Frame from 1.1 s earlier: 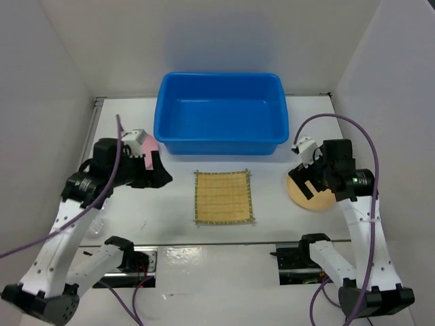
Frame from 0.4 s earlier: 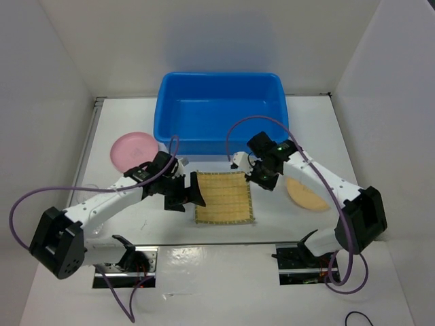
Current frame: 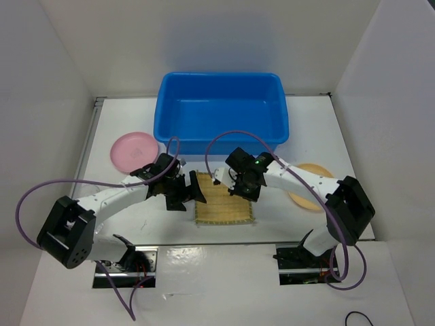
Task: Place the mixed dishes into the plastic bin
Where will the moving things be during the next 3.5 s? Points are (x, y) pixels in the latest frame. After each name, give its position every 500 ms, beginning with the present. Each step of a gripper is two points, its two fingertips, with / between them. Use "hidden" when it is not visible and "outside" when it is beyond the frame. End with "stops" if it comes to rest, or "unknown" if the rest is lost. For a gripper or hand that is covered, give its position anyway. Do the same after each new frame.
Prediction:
woven bamboo mat: (224, 198) (224, 197) (226, 196) (229, 195) (230, 190) (230, 181) (232, 173) (246, 124)
robot's left gripper: (187, 209)/(205, 201) (188, 209)/(206, 201) (197, 208)/(213, 199) (207, 207)/(210, 205) (210, 201)/(212, 200) (210, 184)/(211, 183) (213, 172)/(215, 172) (220, 129)/(221, 128)
robot's right gripper: (249, 199)/(249, 199) (246, 202)/(246, 202) (248, 196)/(248, 196) (250, 195)/(250, 195) (253, 195)/(253, 195) (270, 170)/(270, 170) (295, 161)/(295, 161) (305, 157)/(305, 157)

